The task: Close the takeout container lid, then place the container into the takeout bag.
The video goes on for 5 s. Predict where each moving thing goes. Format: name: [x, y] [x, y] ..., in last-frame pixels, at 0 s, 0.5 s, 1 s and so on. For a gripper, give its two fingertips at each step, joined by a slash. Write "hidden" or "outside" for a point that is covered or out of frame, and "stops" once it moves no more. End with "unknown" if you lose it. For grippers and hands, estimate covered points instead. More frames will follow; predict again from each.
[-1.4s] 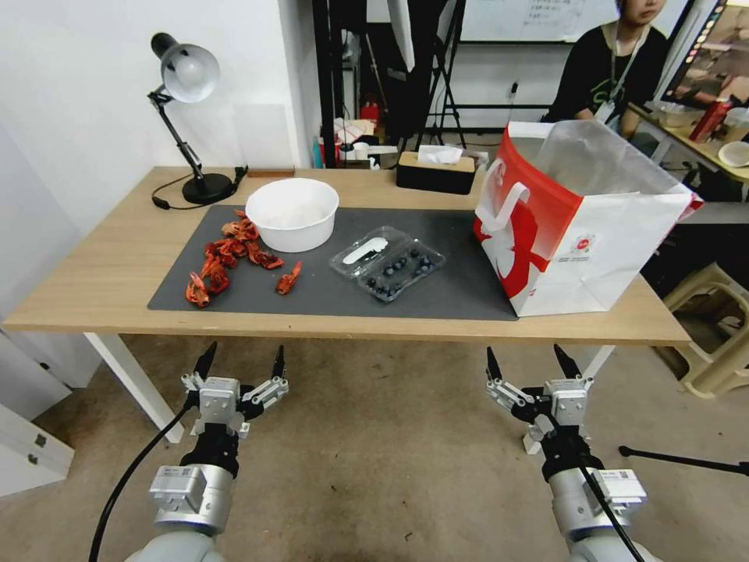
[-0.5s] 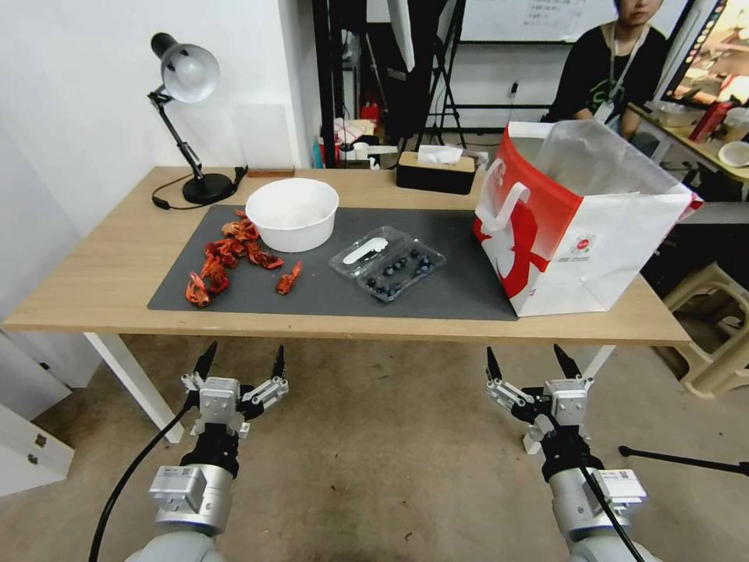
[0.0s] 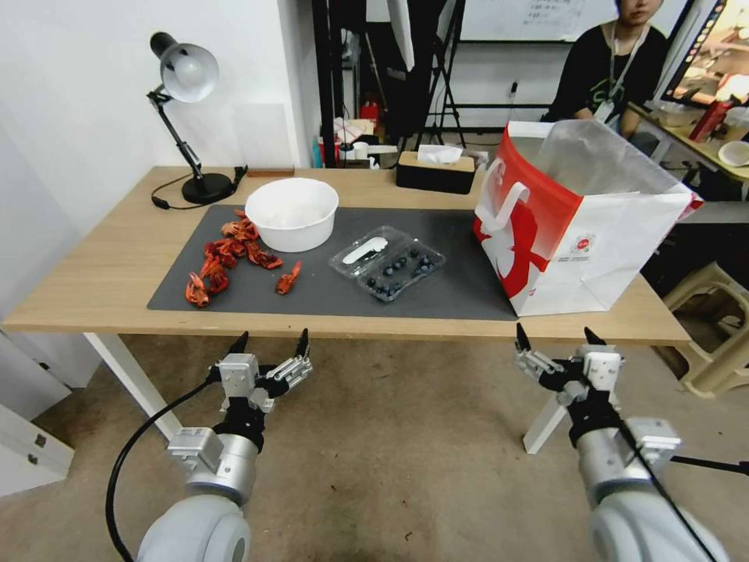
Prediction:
robot's left gripper: [250, 335]/[306, 332] [243, 332]/[300, 330] [233, 335]/[291, 332] [226, 337]/[284, 333] stops
robot's right gripper: [583, 328]/[518, 325] [551, 308]/[490, 305] [479, 299]/[426, 296] [441, 286]/[392, 282] [437, 295]/[389, 289] [442, 297]/[395, 290] [464, 300]/[416, 291] [487, 298]/[438, 287] [487, 268]/[438, 256] [539, 262]/[471, 267] [550, 322]/[476, 325]

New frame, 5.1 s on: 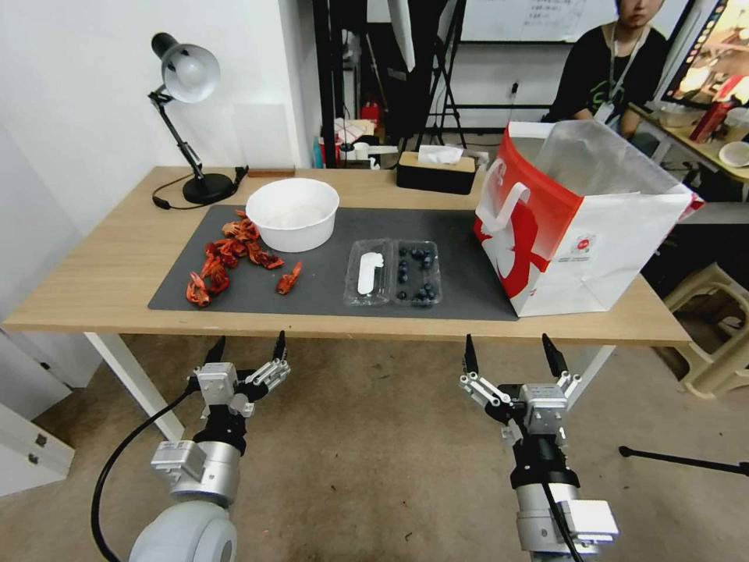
clear plastic blueberry container: [393, 273] [393, 273] [393, 273] [393, 273] [393, 273] [393, 272] [394, 266] [401, 263] [410, 264] stops
robot's left gripper: [228, 338]/[283, 333] [236, 332]/[291, 328] [302, 306]/[338, 290] [366, 322]/[382, 285] [390, 315]/[405, 275] [379, 308]/[395, 270] [362, 291]/[384, 260] [370, 266]/[399, 242] [394, 259]/[420, 230] [413, 267]/[432, 232] [426, 273]/[438, 254]
robot's right gripper: [542, 334]/[470, 336] [534, 343]/[465, 343] [530, 345]/[462, 345] [530, 348]/[464, 347] [541, 347]/[475, 344] stops

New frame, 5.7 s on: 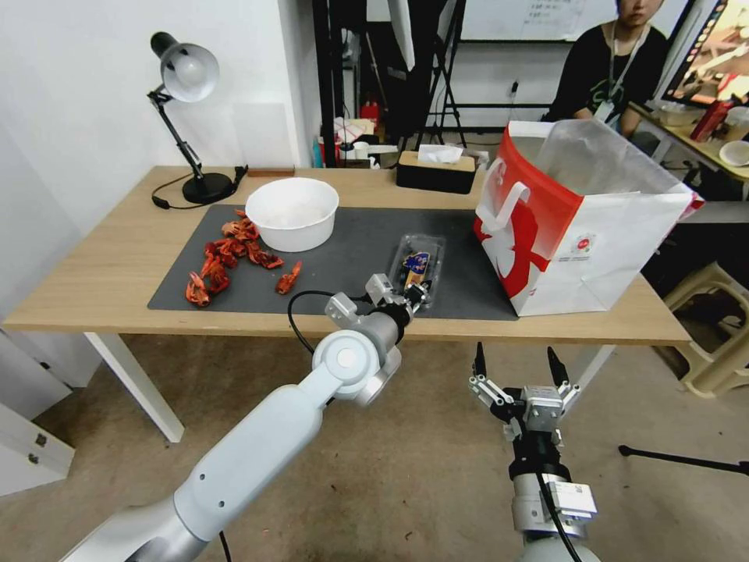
robot's left gripper: [433, 285]/[433, 284] [430, 288]/[430, 288] [437, 291]/[438, 291] [434, 289]/[434, 289] [431, 289]/[431, 288] [429, 290]/[429, 290] [428, 289]/[428, 289] [419, 283]/[419, 283] [355, 265]/[368, 261] [274, 261]/[318, 262] [234, 288]/[286, 290]
robot's right gripper: [546, 348]/[480, 345] [549, 336]/[484, 331] [525, 315]/[474, 303] [498, 300]/[456, 282] [476, 280]/[440, 258] [458, 282]/[425, 260] [435, 278]/[423, 270] [430, 275]/[429, 275] [427, 272]/[427, 272] [435, 273]/[435, 273] [434, 271]/[434, 271]

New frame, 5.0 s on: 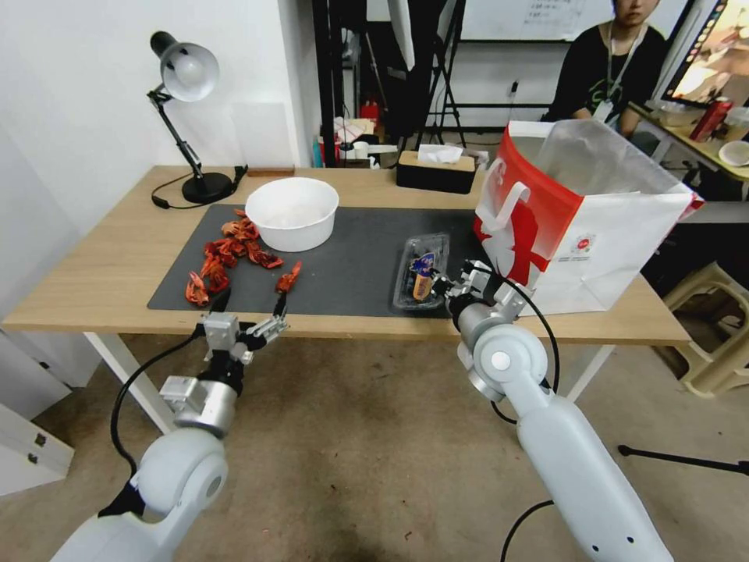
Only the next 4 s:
clear plastic blueberry container: [421, 273] [433, 240] [445, 208] [456, 176] [573, 102] [602, 126] hidden hidden hidden
robot's left gripper: [234, 288]/[286, 290] [218, 325]/[270, 326] [213, 330]/[264, 331] [208, 328]/[260, 330] [214, 326]/[266, 328] stops
robot's right gripper: [434, 271]/[434, 271] [434, 270]/[434, 270] [432, 261]/[432, 261] [474, 170]/[474, 170] [608, 99]/[608, 99] [631, 135]/[619, 124] [629, 111]/[602, 82] [544, 194]/[487, 205] [548, 291]/[483, 297]

